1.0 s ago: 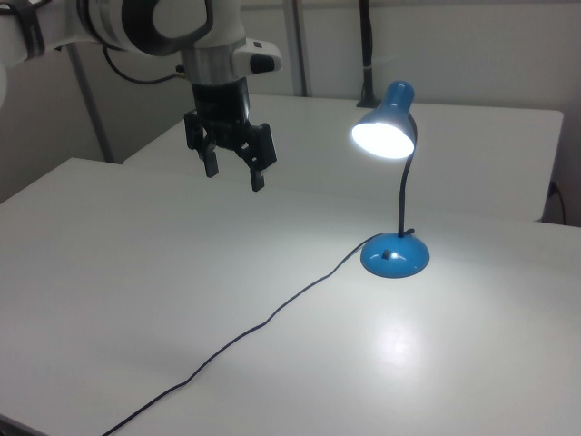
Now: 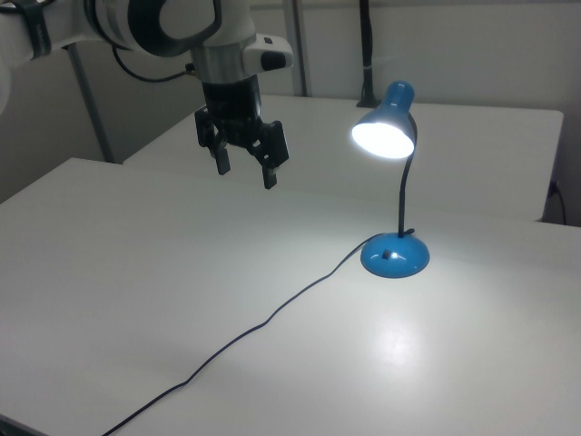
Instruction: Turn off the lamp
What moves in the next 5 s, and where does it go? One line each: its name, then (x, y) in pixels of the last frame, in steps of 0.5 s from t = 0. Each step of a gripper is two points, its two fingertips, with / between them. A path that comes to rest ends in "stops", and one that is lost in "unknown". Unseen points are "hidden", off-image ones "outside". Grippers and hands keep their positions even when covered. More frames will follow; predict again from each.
gripper: (271, 185)/(228, 173) (263, 190)/(251, 187) (298, 196)/(298, 196) (354, 221)/(353, 221) (380, 247)/(380, 247) (386, 253)/(386, 253) (393, 254)/(392, 254) (392, 255)/(392, 255) (390, 247)/(390, 247) (296, 217)/(295, 217) (223, 192)/(198, 185)

